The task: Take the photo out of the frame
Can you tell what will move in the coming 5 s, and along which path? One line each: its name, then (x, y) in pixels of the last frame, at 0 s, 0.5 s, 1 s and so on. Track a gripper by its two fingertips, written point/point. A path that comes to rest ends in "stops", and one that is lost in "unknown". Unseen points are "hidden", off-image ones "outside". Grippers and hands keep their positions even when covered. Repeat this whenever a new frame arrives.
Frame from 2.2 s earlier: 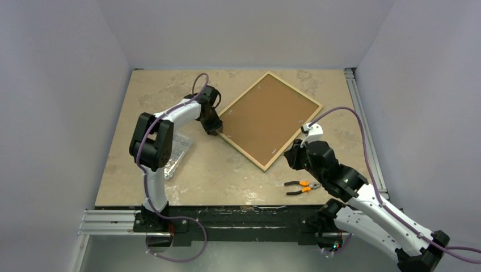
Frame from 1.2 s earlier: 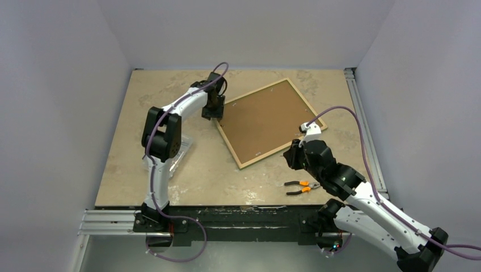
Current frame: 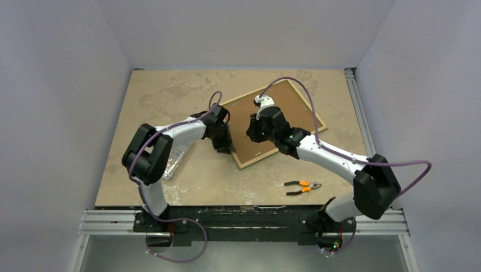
robot's right gripper: (249, 132)/(251, 131) (230, 123)/(232, 122) (228, 120)/(229, 119) (223, 124)/(225, 124) (222, 120)/(223, 120) (220, 117)/(222, 117) (221, 112)/(223, 111) (223, 112)/(224, 111) (220, 115)/(222, 115) (222, 111)/(223, 110) (218, 113)/(220, 113)

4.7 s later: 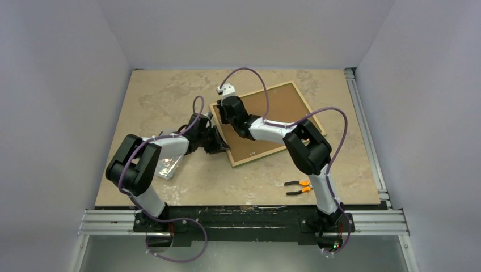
orange screwdriver: hidden hidden hidden hidden hidden hidden hidden (249, 182) (240, 182) (237, 185) (237, 186)
robot's left gripper: (227, 150)/(228, 149) (227, 150)/(228, 149) (227, 150)/(229, 149) (227, 150)/(229, 149) (228, 149)/(230, 148) (228, 149)/(230, 148) (223, 149)/(230, 145) (215, 110)/(225, 109) (212, 117)/(222, 116) stops
robot's right gripper: (222, 111)/(223, 111) (219, 114)/(220, 113) (221, 118)/(222, 117) (223, 118)/(224, 117) (228, 115)/(230, 115) (237, 109)/(239, 109) (272, 151)/(274, 150) (245, 181)/(246, 181) (230, 182)/(231, 183) (231, 184)/(233, 185) (232, 185)/(235, 186)

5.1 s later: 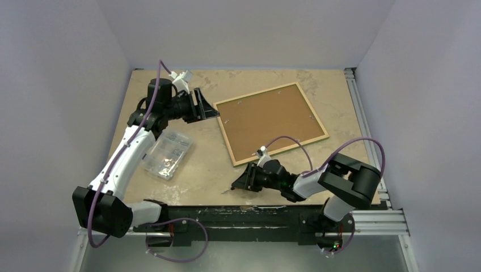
green wooden picture frame: (269, 121) (269, 121) (269, 121) (269, 121) (269, 121) (269, 121) (264, 121) (255, 121) stops
brown backing board: (269, 121) (269, 121) (269, 121) (269, 121) (269, 121) (269, 121) (264, 121) (255, 121) stops
robot's left gripper: (210, 116)/(218, 114) (211, 115)/(219, 113) (210, 116)/(218, 114) (212, 119)/(221, 116) (229, 133)/(239, 134) (239, 138)/(249, 147) (249, 142)/(259, 154) (261, 142)/(269, 157) (262, 143)/(268, 158) (261, 142)/(265, 152) (261, 140)/(262, 143)
robot's right gripper: (233, 185)/(237, 186) (236, 186)/(241, 188) (249, 185)/(259, 188) (263, 158)/(281, 160) (290, 133)/(305, 144) (288, 137)/(296, 147) (291, 145)/(292, 146) (289, 140)/(290, 141) (289, 137)/(289, 138) (288, 137)/(288, 138) (287, 116)/(301, 127)

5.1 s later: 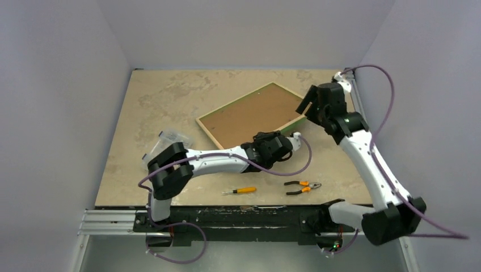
green wooden picture frame: (253, 117) (245, 105) (241, 100) (239, 98) (235, 96) (230, 93) (228, 95) (236, 100) (242, 105) (242, 108) (242, 114)
colourful photo: hidden hidden hidden hidden hidden (230, 94) (228, 95) (236, 100) (242, 105) (242, 108) (241, 114)
brown backing board: (253, 117) (244, 105) hidden hidden hidden hidden hidden hidden hidden hidden hidden
robot's left gripper: (261, 135)/(262, 138) (251, 107)/(254, 109) (246, 97)/(250, 99) (236, 92)/(244, 96) (236, 91)/(239, 92) (229, 85)/(232, 87) (224, 80)/(227, 79) (221, 92)/(224, 91) (218, 106)/(220, 104) (214, 112)/(216, 110) (201, 125)/(217, 116)
robot's right gripper: (302, 107)/(317, 116) (332, 120)/(347, 128) (326, 130)/(341, 137) (324, 133)/(339, 141) (323, 136)/(337, 143) (323, 139)/(337, 146) (322, 139)/(336, 146) (318, 141)/(332, 148) (314, 142)/(327, 149) (308, 144)/(321, 149) (306, 144)/(320, 150)

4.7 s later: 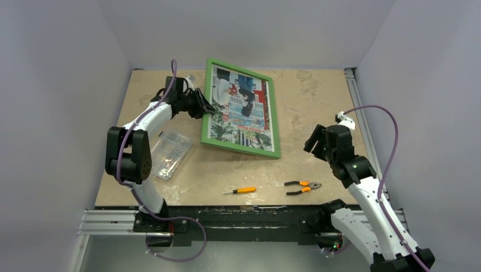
green wooden picture frame: (241, 109) (243, 119) (243, 119) (243, 119) (243, 118) (244, 116) (251, 106) (293, 112) (320, 126) (336, 136) (329, 137)
colourful photo: (241, 109) (241, 119) stops
robot's left gripper: (213, 114)/(216, 113) (190, 119)/(209, 111) (198, 117)/(215, 113) (200, 124)/(214, 123) (202, 130)/(212, 129) (206, 126)/(209, 126) (213, 114)/(216, 114) (259, 117)/(261, 116) (289, 130)/(291, 130) (293, 133)/(298, 132) (278, 119)/(293, 117)
robot's right gripper: (307, 143)/(321, 148) (302, 144)/(315, 150) (281, 129)/(296, 131) (276, 131)/(284, 131) (277, 130)/(280, 130) (277, 126)/(280, 126) (289, 119)/(292, 118) (332, 125)/(335, 125) (351, 131)/(353, 131) (341, 121)/(342, 120) (303, 111)/(319, 114)

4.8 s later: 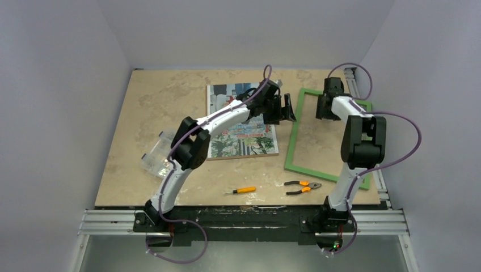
green wooden picture frame: (330, 137) (329, 137) (328, 131) (327, 120) (325, 115) stops
robot's left gripper: (281, 123)/(296, 120) (253, 106)/(267, 102) (240, 109)/(254, 111) (236, 113)/(250, 116) (237, 114)/(250, 116) (233, 119)/(244, 114) (235, 130)/(245, 123) (233, 137)/(243, 129) stops
robot's right gripper: (321, 118)/(332, 119) (285, 119)/(300, 122) (291, 119)/(294, 119) (289, 113)/(291, 113) (287, 112)/(294, 111) (270, 116)/(289, 119) (258, 138)/(276, 141) (264, 145)/(280, 148) (262, 145)/(276, 148) (262, 142)/(276, 145) (262, 146)/(275, 150)

